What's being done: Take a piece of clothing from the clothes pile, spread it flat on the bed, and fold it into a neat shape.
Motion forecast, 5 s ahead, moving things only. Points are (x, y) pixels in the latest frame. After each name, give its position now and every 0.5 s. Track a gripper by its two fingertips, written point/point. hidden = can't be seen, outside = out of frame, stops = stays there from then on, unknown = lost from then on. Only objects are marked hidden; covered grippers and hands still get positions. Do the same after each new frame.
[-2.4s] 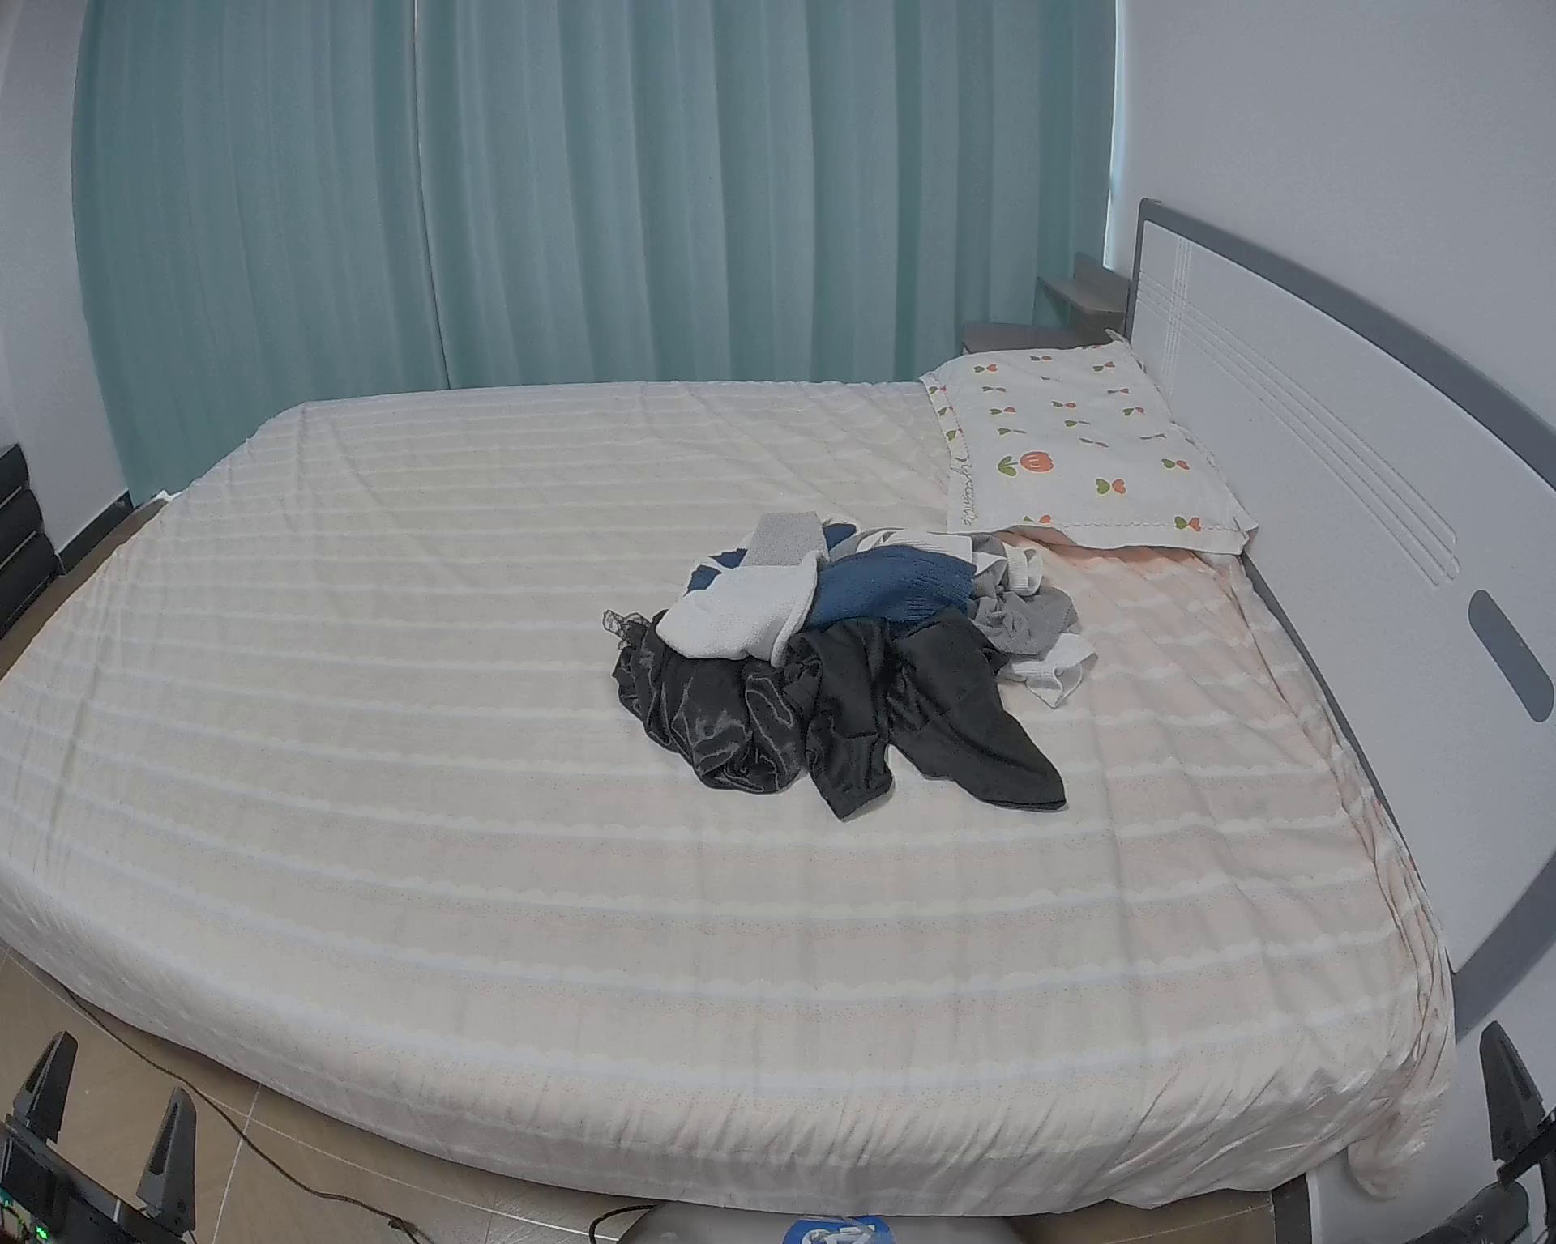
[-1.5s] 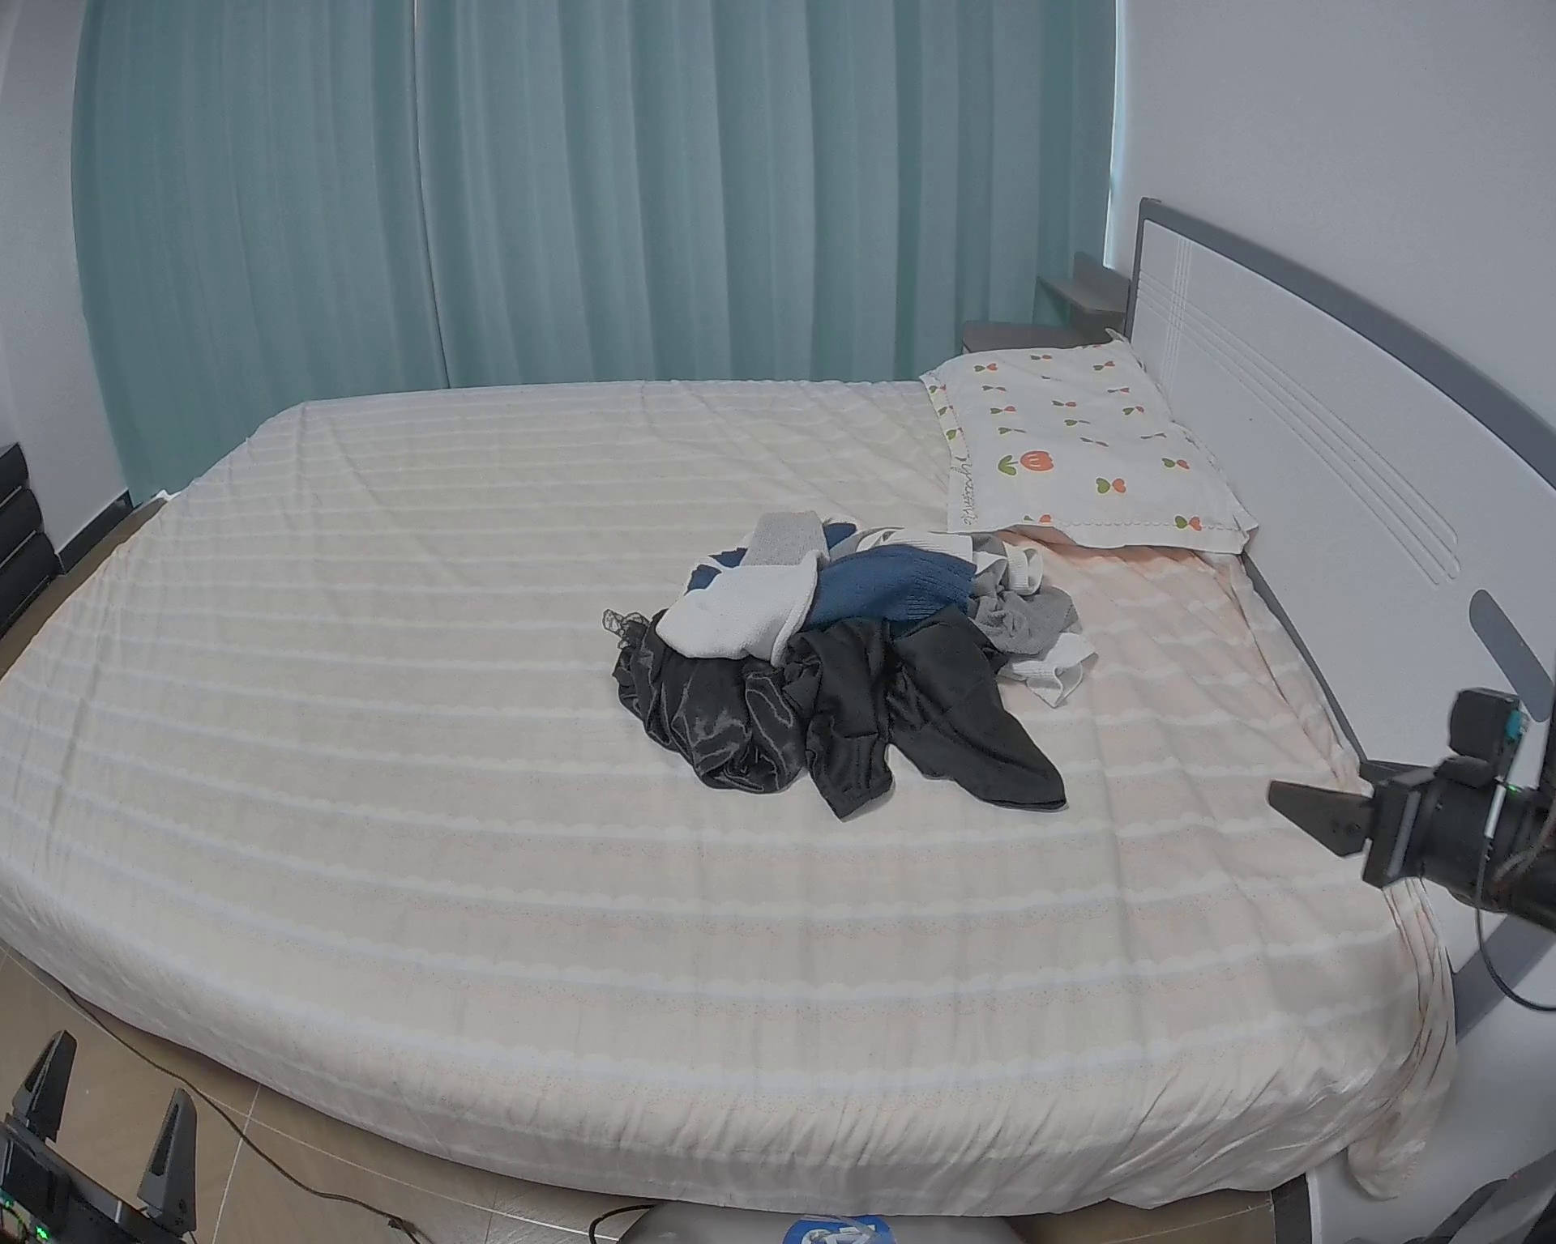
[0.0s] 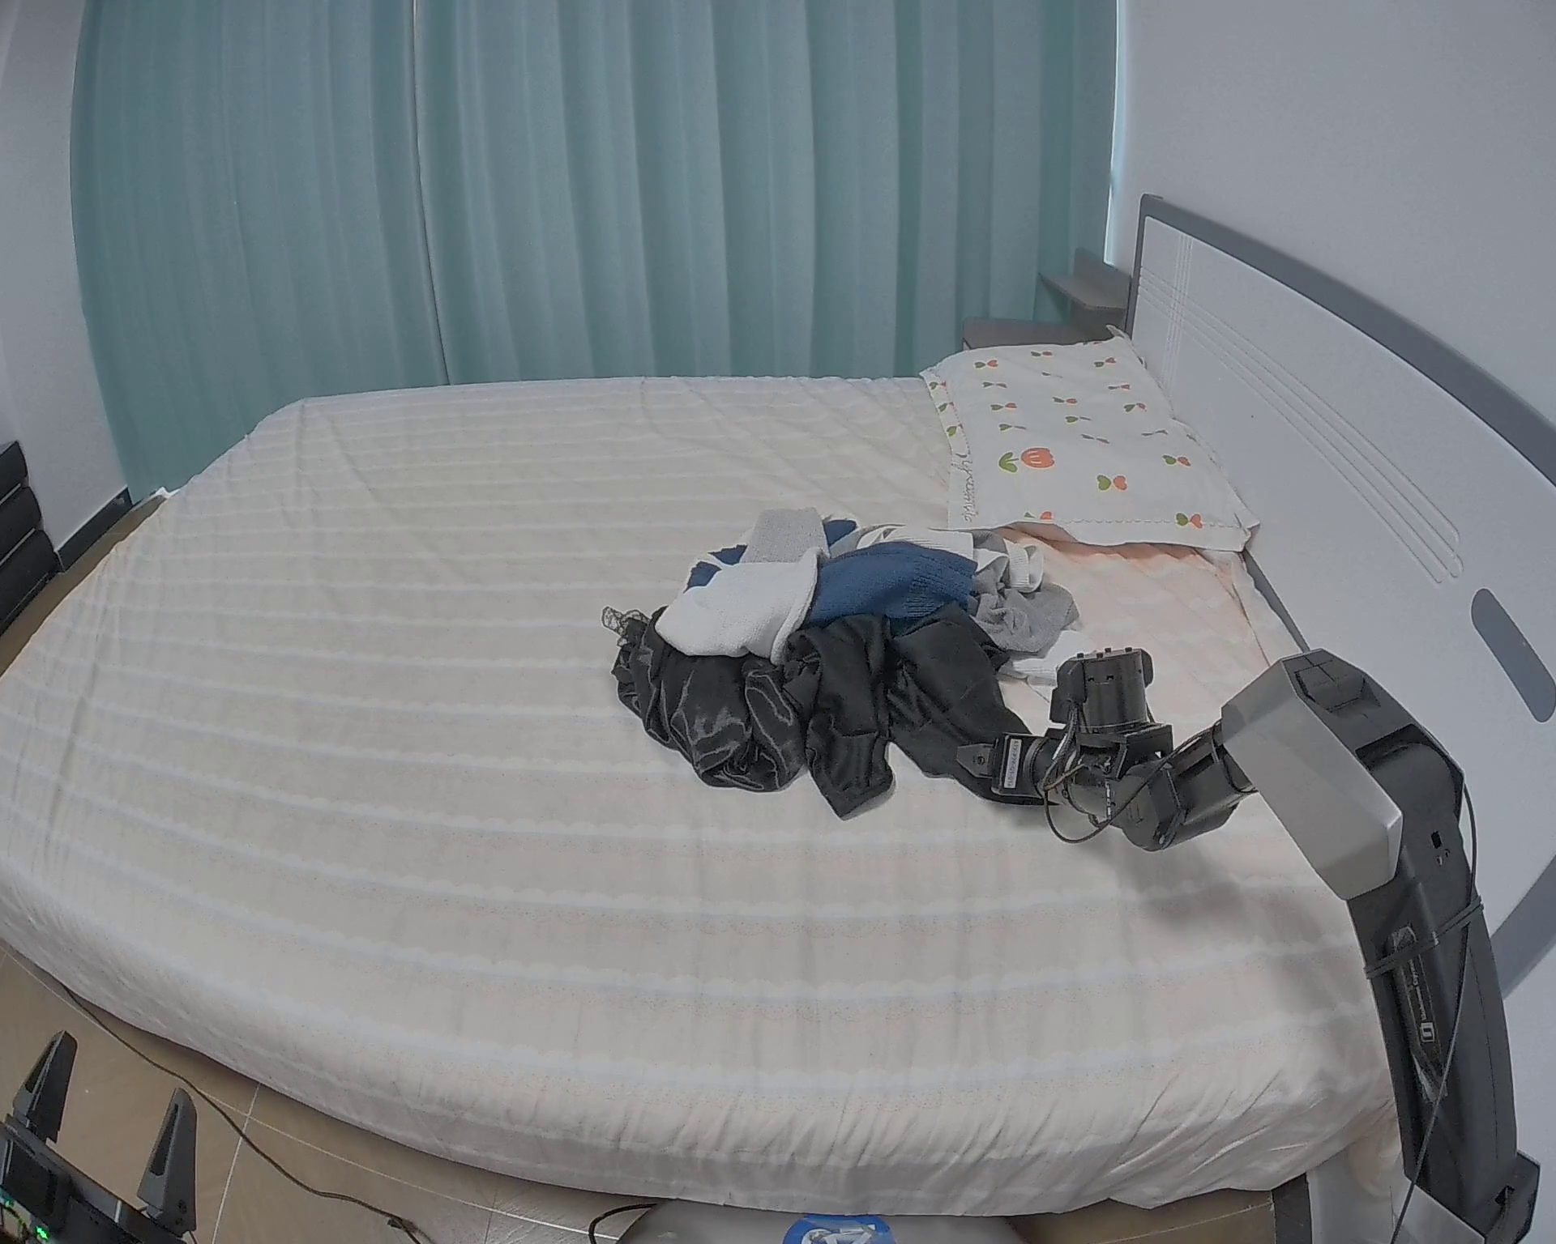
black T-shirt: (909, 702) (908, 704) (907, 707) (927, 728) (953, 755) (961, 763) (964, 766) (969, 771) (980, 778) stops
robot's left gripper: (71, 1036)/(182, 1093) (70, 1036)/(182, 1093) (71, 1036)/(182, 1093) (62, 1029)/(170, 1082) (29, 877)/(129, 929) (270, 837)/(385, 853) (533, 805)/(645, 769) (708, 793)/(804, 744) (782, 823)/(872, 771) (797, 813)/(883, 760) (839, 802)/(851, 795)
robot's right gripper: (967, 743)/(1052, 750) (971, 761)/(1054, 766) (1013, 756)/(1017, 757) (1054, 819)/(1058, 821) (1110, 850)/(1113, 852) (1109, 867)/(1112, 870) (1110, 875)/(1113, 878) (1125, 864)/(1128, 867) (1136, 861)/(1138, 864) (1174, 831)/(1175, 834) (1195, 813)/(1195, 816)

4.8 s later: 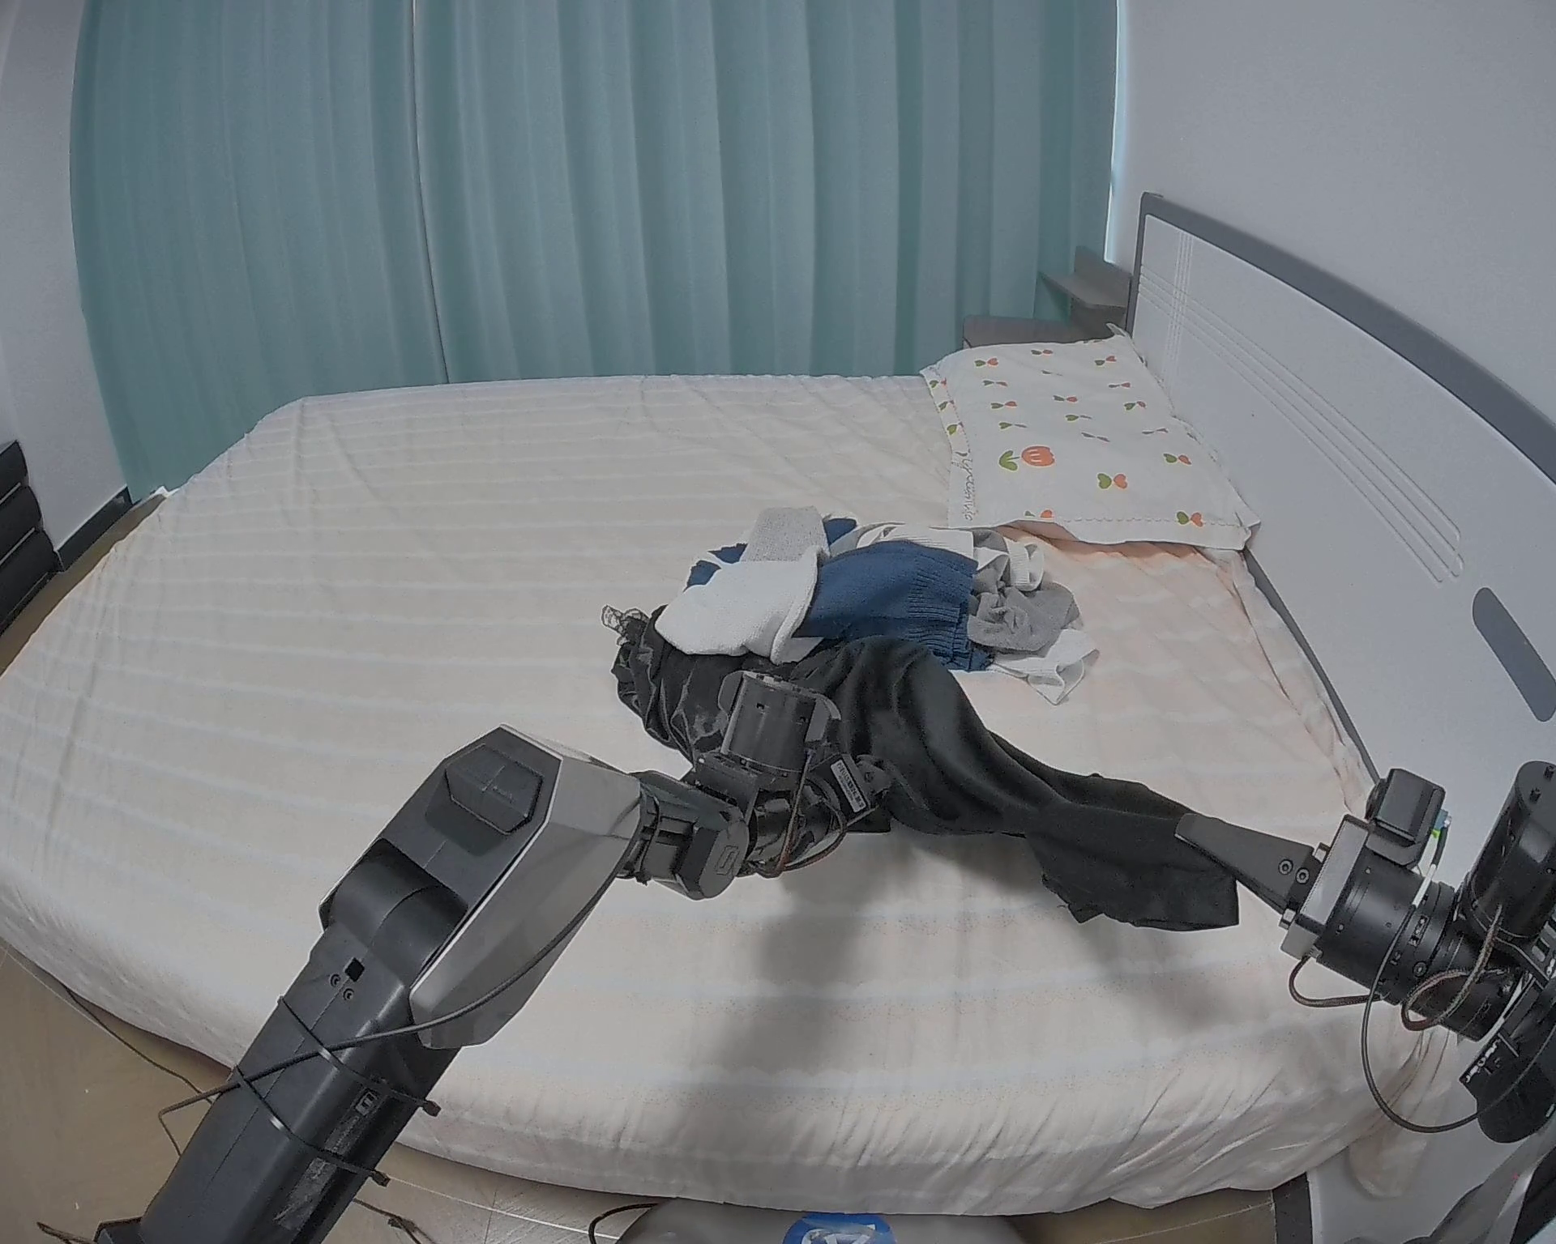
black T-shirt: (989, 782) (989, 787) (985, 792) (977, 793) (994, 782) (1024, 769) (1026, 771) (1020, 775) (1013, 775) (980, 787) (941, 803)
robot's left gripper: (808, 822)/(880, 779) (832, 812)/(837, 809) (792, 834)/(797, 831) (728, 781)/(733, 776) (774, 723)/(779, 718) (795, 806)/(874, 732) (817, 821)/(896, 754) (825, 826)/(902, 764) (852, 812)/(856, 808) (822, 839)/(827, 835) (770, 725)/(776, 718)
robot's right gripper: (1191, 816)/(1192, 819) (1196, 813)/(1197, 816) (1177, 834)/(1177, 836) (1169, 811)/(1170, 813) (1183, 785)/(1184, 789) (1290, 689)/(1291, 693) (1265, 720)/(1266, 724) (1256, 735)/(1256, 739) (1253, 739)/(1254, 743) (1242, 756)/(1242, 760) (1221, 682)/(1222, 686)

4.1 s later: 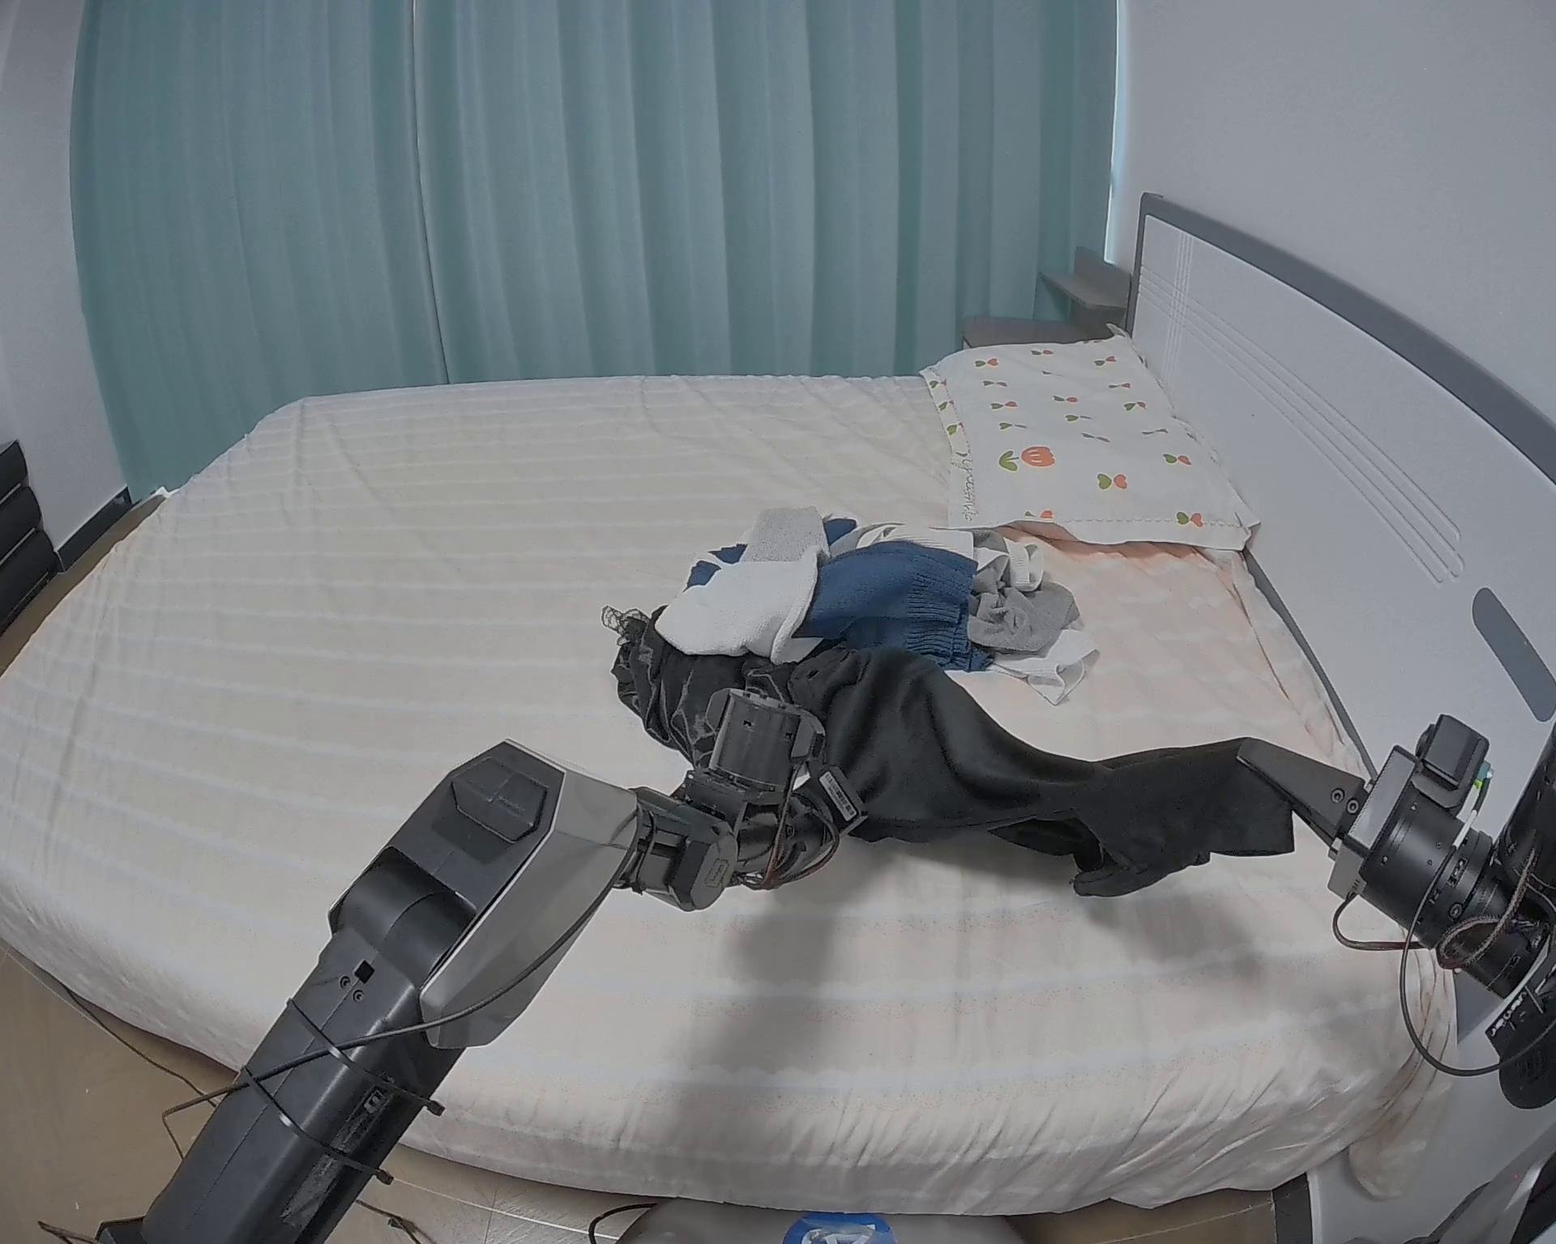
black T-shirt: (1011, 775) (972, 790) (934, 806) (895, 821) (891, 821) (890, 818) (893, 818) (904, 825) (918, 833) (928, 840) (936, 849)
robot's left gripper: (846, 821)/(851, 817) (812, 839)/(818, 835) (745, 697)/(750, 691) (679, 712)/(684, 703) (678, 765)/(682, 757) (666, 762)/(670, 753) (655, 763)/(659, 755) (646, 755)/(650, 747) (643, 758)/(647, 749) stops
robot's right gripper: (1253, 740)/(1254, 744) (1236, 761)/(1236, 765) (1223, 629)/(1224, 633) (1119, 697)/(1120, 700) (1097, 740)/(1099, 744) (1099, 736)/(1100, 740) (1104, 723)/(1106, 727) (1110, 716)/(1112, 719) stops

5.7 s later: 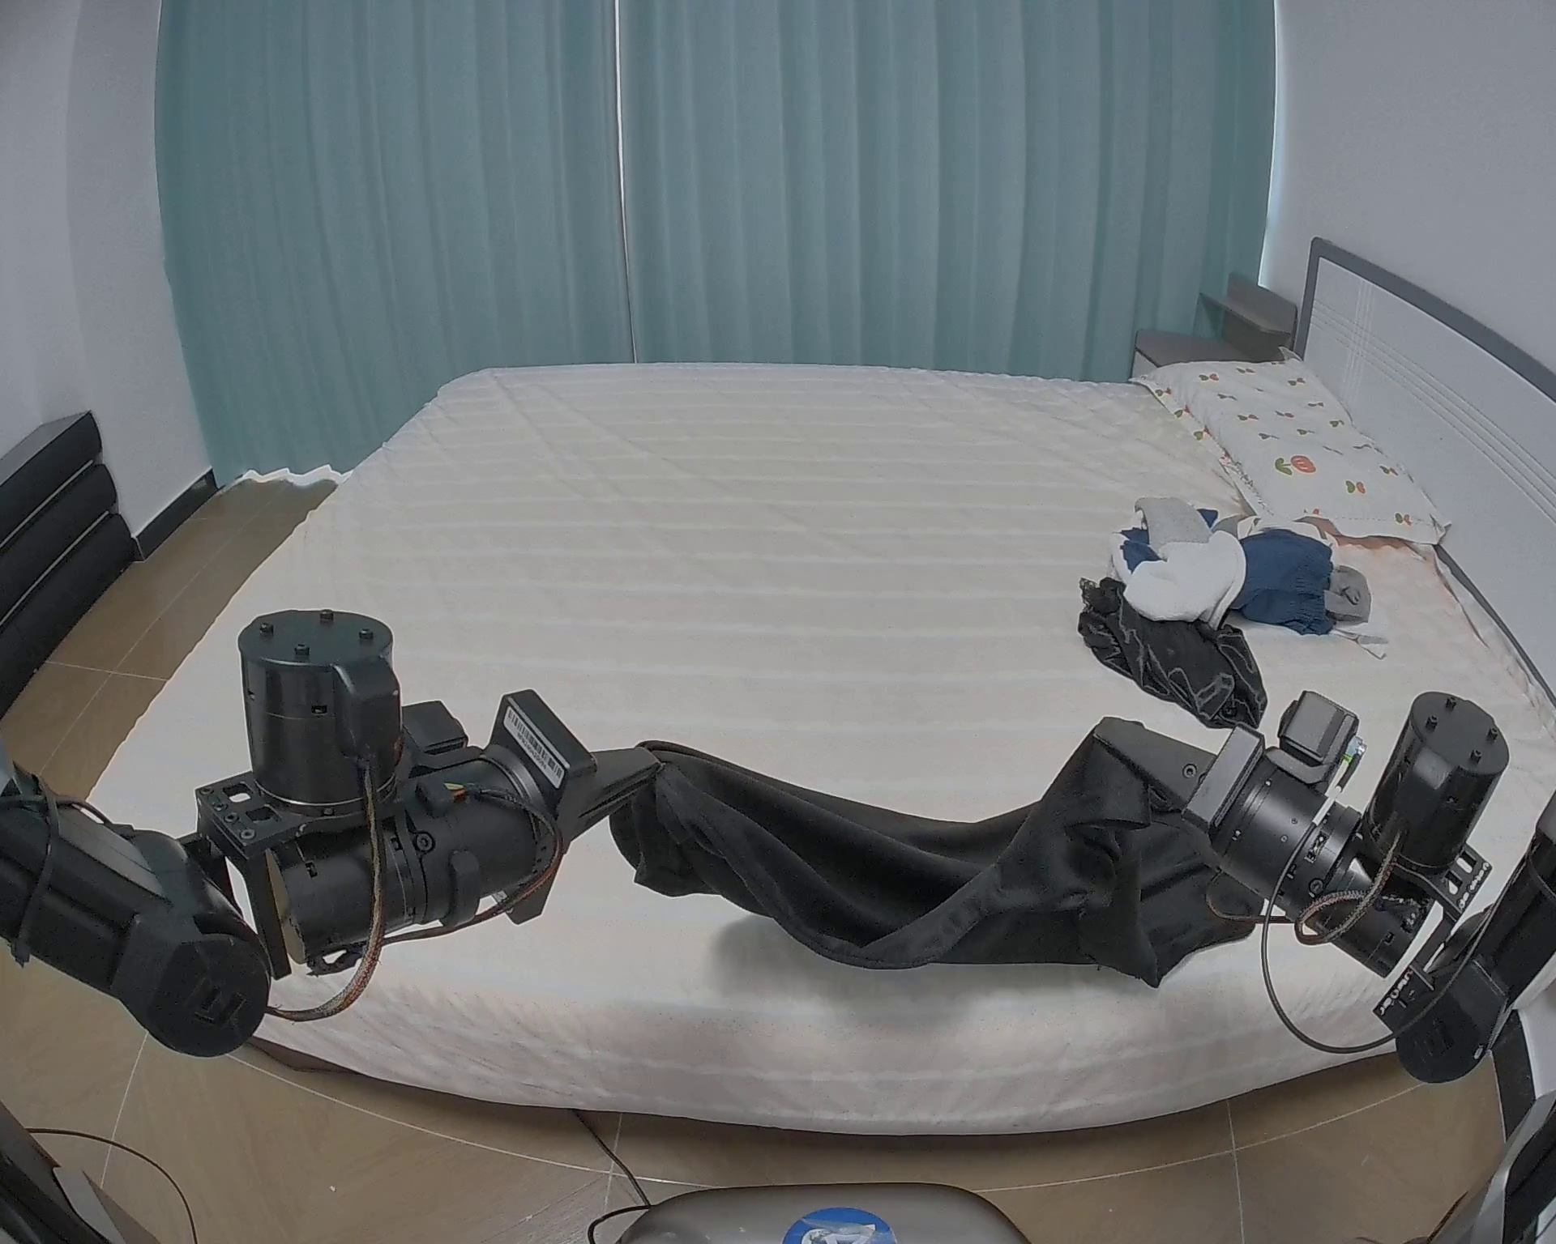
black T-shirt: (946, 858) (953, 872) (921, 796) (889, 719) (867, 704) (853, 782) (833, 853) (822, 891) stops
robot's left gripper: (650, 770)/(654, 761) (646, 823)/(651, 815) (580, 671)/(584, 661) (504, 439)/(507, 427) (559, 512)/(562, 503) (592, 563)/(595, 556) (607, 620)/(614, 602) (594, 695)/(628, 602) (567, 771)/(609, 680) (547, 806)/(583, 709) (541, 804)/(574, 706)
robot's right gripper: (1110, 718)/(1112, 721) (1157, 759)/(1159, 762) (1290, 549)/(1289, 553) (1320, 151)/(1320, 158) (1178, 253)/(1180, 258) (1109, 353)/(1111, 358) (1060, 449)/(1066, 454) (1028, 620)/(1104, 650) (1054, 703)/(1130, 724) (1005, 745)/(1085, 754) (1052, 734)/(1057, 734)

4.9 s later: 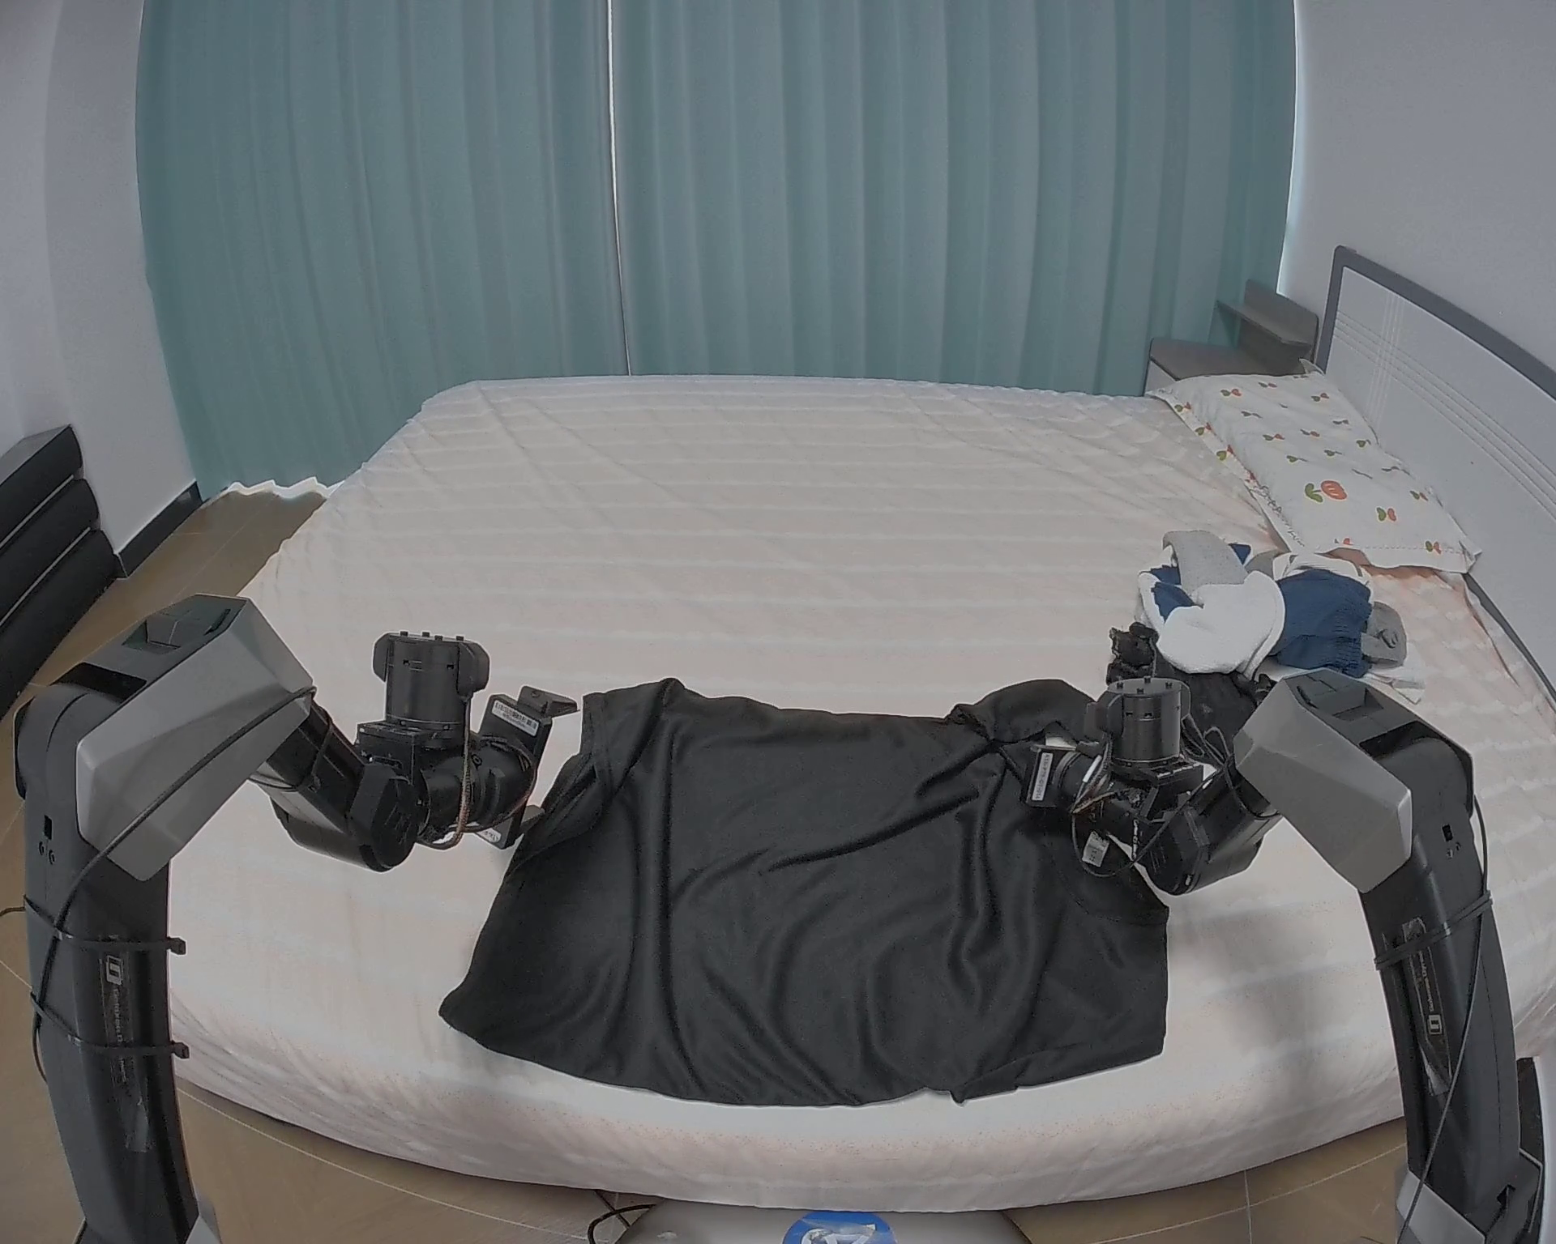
black T-shirt: (822, 894) (828, 876) (834, 858) (834, 858) (834, 858) (829, 855) (819, 843) (819, 843) (819, 843) (823, 841) (838, 823)
robot's left gripper: (541, 806)/(575, 708) (540, 809)/(573, 711) (539, 810)/(572, 711) (532, 824)/(570, 728) (521, 860)/(572, 772) (511, 870)/(563, 782) (515, 868)/(566, 781) (504, 883)/(570, 811) (486, 982)/(580, 942) (536, 983)/(556, 976) (491, 905)/(497, 902)
robot's right gripper: (1042, 746)/(1048, 747) (1108, 626)/(1112, 627) (1081, 636)/(1152, 660) (1107, 762)/(1176, 795) (1121, 810)/(1178, 861) (1154, 797)/(1157, 800) (1136, 695)/(1185, 745) (1145, 784)/(1198, 839) (1122, 824)/(1181, 876) (1123, 837)/(1182, 889) (1085, 842)/(1146, 889)

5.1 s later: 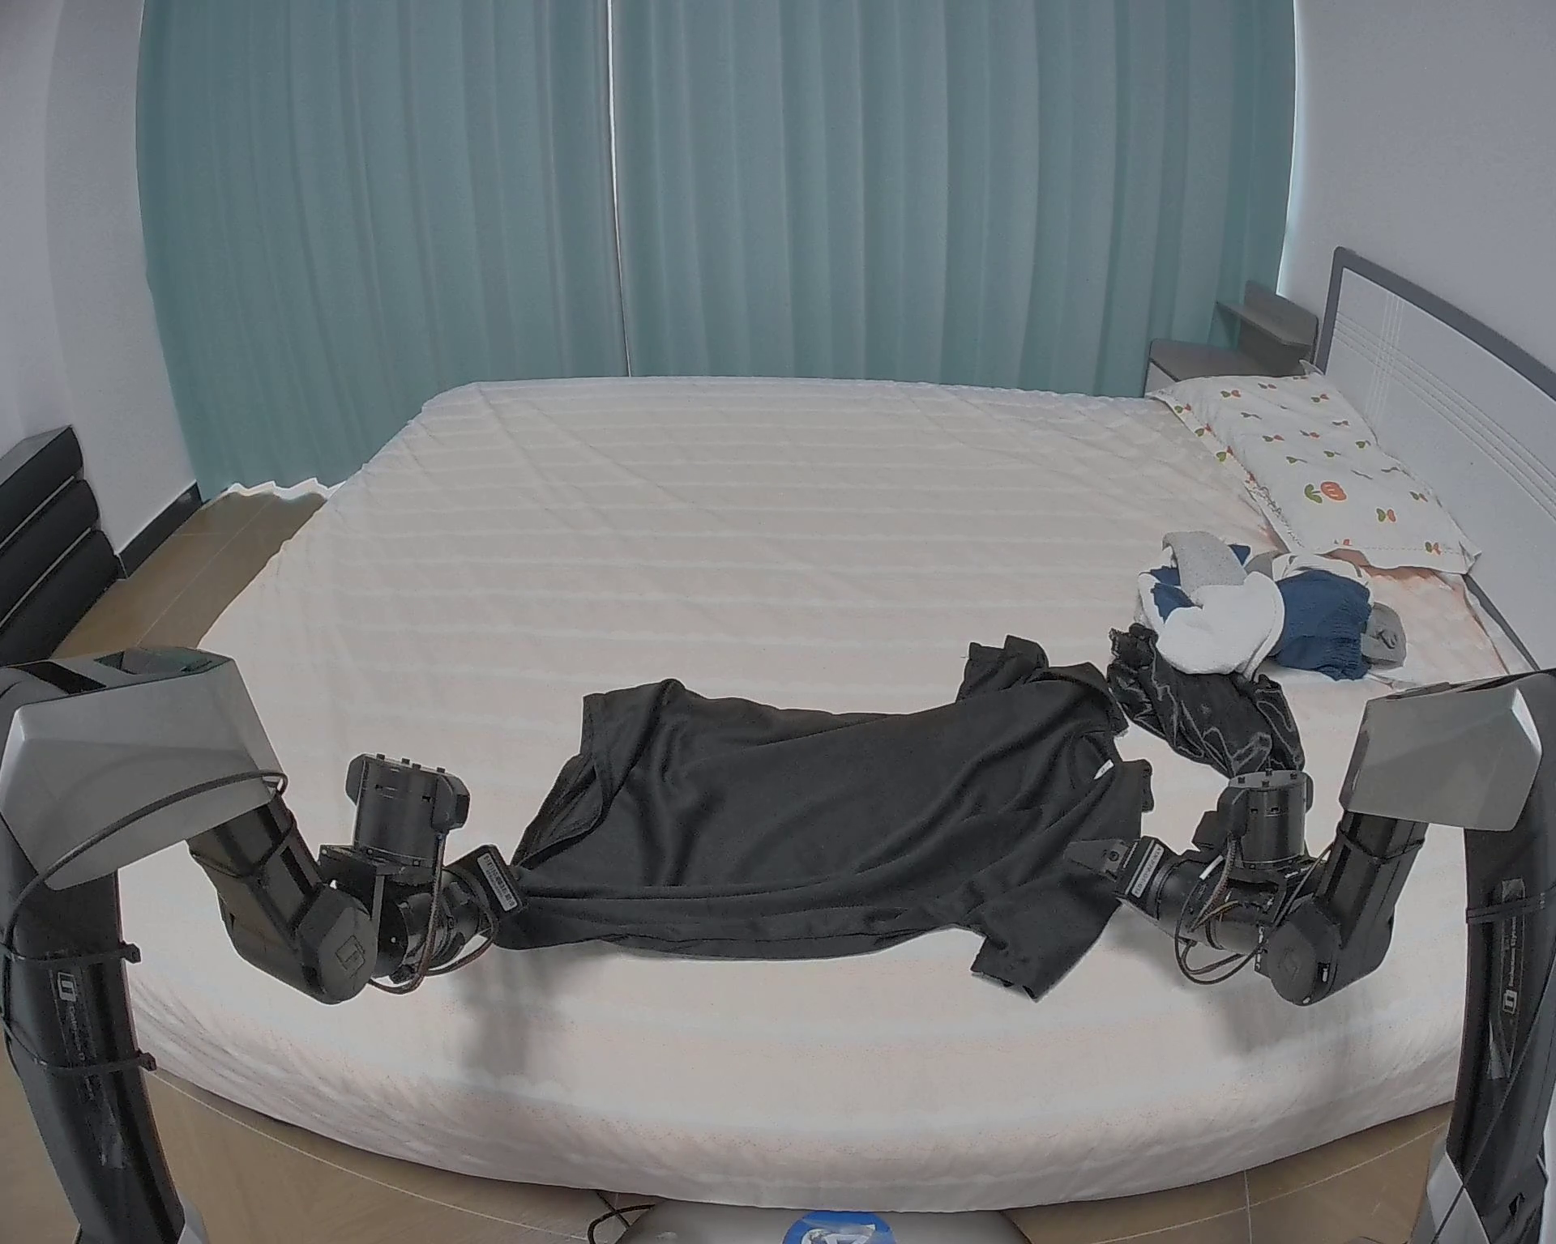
black T-shirt: (841, 819) (845, 813) (843, 796) (829, 782) (828, 785) (831, 795) (837, 821) (843, 847) (846, 868) (846, 882) (846, 896)
robot's left gripper: (488, 896)/(494, 893) (478, 846)/(483, 842) (464, 826)/(469, 821) (444, 786)/(448, 781) (440, 799)/(443, 794) (440, 804)/(443, 799) (441, 807)/(444, 802) (448, 873)/(453, 869) (482, 1016)/(489, 1015) (489, 1049)/(507, 1048) (441, 1029)/(555, 1016)
robot's right gripper: (1077, 841)/(1139, 888) (1096, 824)/(1142, 861) (1114, 793)/(1117, 796) (1058, 714)/(1076, 730) (1042, 762)/(1099, 809) (988, 843)/(1050, 884) (1024, 881)/(1028, 883) (1138, 923)/(1142, 925) (1217, 1045)/(1222, 1046) (1215, 1075)/(1270, 1076) (1181, 920)/(1249, 952)

